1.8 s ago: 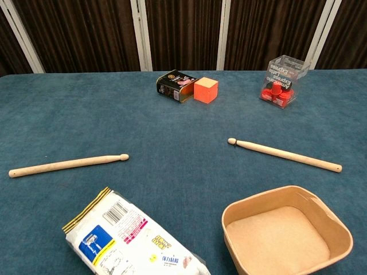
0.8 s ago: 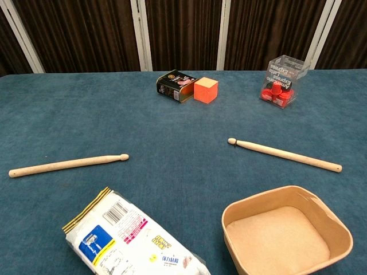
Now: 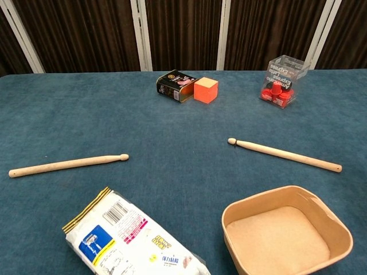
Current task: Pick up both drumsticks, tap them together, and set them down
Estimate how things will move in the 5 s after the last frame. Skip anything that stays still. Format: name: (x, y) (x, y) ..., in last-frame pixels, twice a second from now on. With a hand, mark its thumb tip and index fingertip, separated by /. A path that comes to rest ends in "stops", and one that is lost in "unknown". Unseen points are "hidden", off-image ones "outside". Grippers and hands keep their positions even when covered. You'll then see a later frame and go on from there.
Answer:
right robot hand: outside (314, 154)/(314, 123) (307, 162)/(310, 135) (305, 164)/(313, 146) (300, 165)/(310, 150) (298, 165)/(309, 153) (297, 165)/(307, 155) (296, 166)/(307, 157) (295, 166)/(307, 157) (295, 166)/(307, 158) (292, 161)/(307, 154)

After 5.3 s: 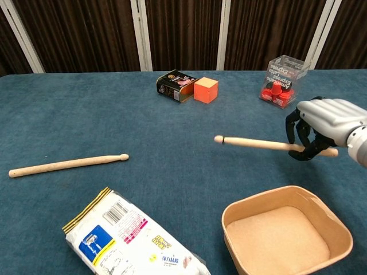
wooden drumstick with black band: (276, 146) (271, 95) (282, 51) (294, 38) (300, 44) (303, 48) (301, 51) (301, 53) (302, 55) (303, 55) (304, 45)
plain wooden drumstick: (69, 164) (69, 164) (69, 164) (69, 164) (69, 164) (69, 164) (68, 165) (66, 164) (64, 162) (66, 154) (72, 130)
left robot hand: outside outside outside outside (25, 167)/(24, 152) (34, 172)/(30, 160) (37, 174)/(31, 166) (37, 173)/(28, 168) (35, 173)/(25, 168) (38, 166)/(28, 162) (41, 144)/(32, 140)
right robot hand: (290, 153)/(307, 146) (290, 109)/(309, 105) (302, 70)/(322, 66) (313, 56)/(334, 52) (318, 60)/(340, 57) (319, 64)/(341, 61) (318, 67)/(340, 63) (318, 69)/(339, 65) (319, 70)/(339, 66) (320, 70)/(341, 66) (322, 60)/(342, 56)

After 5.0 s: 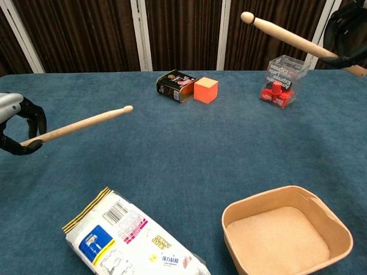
wooden drumstick with black band: (304, 45) (286, 32) (258, 20) (242, 14) (239, 13) (239, 14) (234, 13) (228, 15) (227, 18) (228, 19) (240, 24)
plain wooden drumstick: (72, 128) (81, 89) (120, 67) (159, 44) (174, 36) (179, 36) (181, 35) (180, 32) (182, 33) (190, 35) (176, 45)
left robot hand: (41, 143)/(32, 138) (46, 106)/(40, 99) (80, 92)/(74, 86) (117, 78)/(112, 73) (135, 73)/(129, 69) (142, 73)/(136, 70) (144, 71)/(136, 69) (145, 67)/(137, 65) (146, 69)/(137, 67) (151, 72)/(142, 71) (134, 80)/(126, 77)
right robot hand: (322, 60)/(342, 56) (303, 45)/(324, 38) (276, 32)/(295, 25) (261, 26)/(280, 18) (260, 25)/(278, 18) (262, 27)/(281, 19) (258, 26)/(277, 18) (252, 28)/(272, 19) (251, 30)/(271, 20) (251, 31)/(272, 21) (263, 36)/(284, 26)

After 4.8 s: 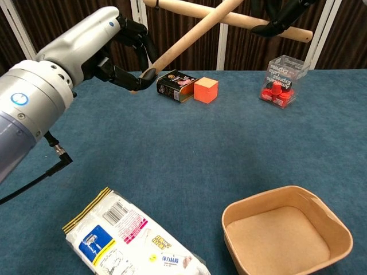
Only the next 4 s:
wooden drumstick with black band: (228, 18) (255, 31) (283, 77) (270, 123) (263, 134) (258, 142) (257, 144) stops
plain wooden drumstick: (194, 34) (155, 56) (92, 111) (88, 131) (80, 139) (80, 145) stops
left robot hand: (154, 71)/(145, 70) (112, 89)/(105, 86) (58, 121)/(51, 114) (58, 138)/(51, 131) (48, 145)/(43, 138) (33, 145)/(45, 125) (21, 140)/(53, 97) outside outside
right robot hand: (252, 30)/(273, 21) (277, 42)/(296, 33) (300, 84)/(319, 74) (287, 127)/(303, 118) (278, 138)/(294, 130) (279, 134)/(288, 132) (286, 126)/(286, 108) (304, 92)/(299, 44) outside

